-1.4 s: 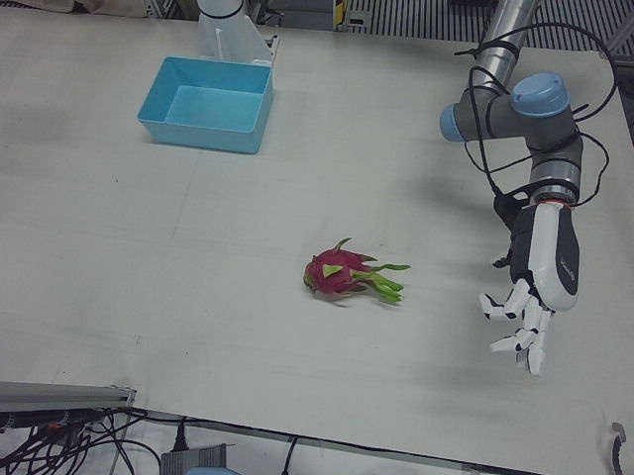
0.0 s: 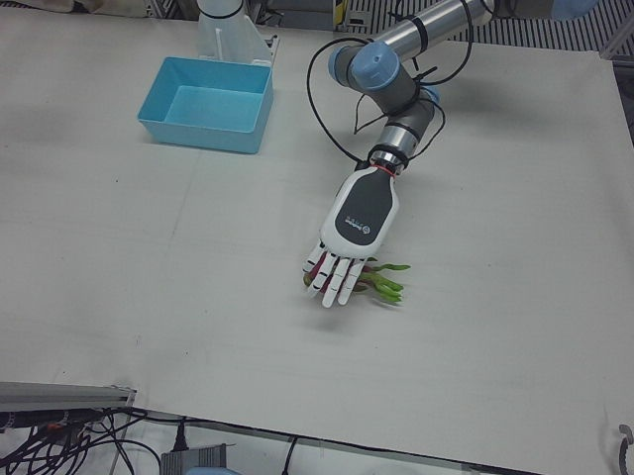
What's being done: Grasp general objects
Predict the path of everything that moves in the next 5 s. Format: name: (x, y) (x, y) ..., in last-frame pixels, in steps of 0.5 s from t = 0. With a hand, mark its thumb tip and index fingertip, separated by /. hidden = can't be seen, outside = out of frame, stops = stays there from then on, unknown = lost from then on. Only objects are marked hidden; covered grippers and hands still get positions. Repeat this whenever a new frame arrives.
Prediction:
red dragon fruit with green tips: (348, 274) (348, 274) (348, 274) (347, 274) (346, 273) (348, 273) (354, 272) (359, 271) (361, 270) (346, 255) (324, 235)
white five-fingered robot hand: (328, 249)/(305, 270) (328, 251)/(306, 276) (329, 252)/(306, 281) (328, 251)/(304, 282) (326, 250)/(302, 282) (327, 249)/(303, 279) (332, 249)/(307, 276) (336, 248)/(312, 272) (338, 247)/(313, 270) (324, 232)/(296, 255) (304, 213)/(274, 234)

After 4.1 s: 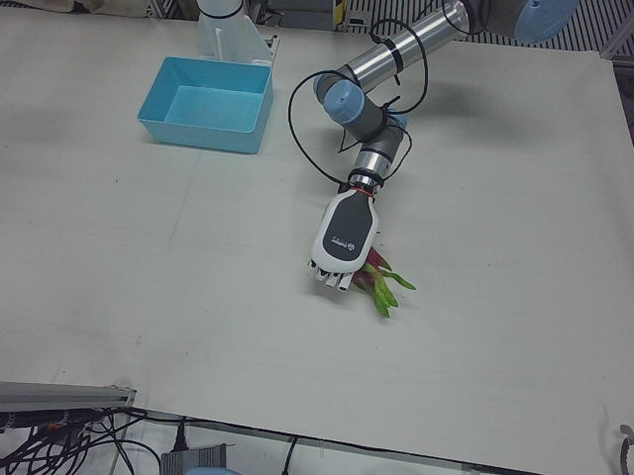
red dragon fruit with green tips: (362, 269) (340, 249) (318, 230) (288, 202) (247, 163) (214, 122) (191, 78) (179, 52) (180, 51) (184, 58) (197, 79)
white five-fingered robot hand: (338, 246)/(312, 270) (318, 227)/(290, 249) (299, 208)/(268, 228) (272, 179)/(239, 195) (235, 135)/(201, 141) (209, 92)/(174, 90) (193, 49)/(159, 41) (182, 25)/(143, 13) (182, 24)/(140, 9) stops

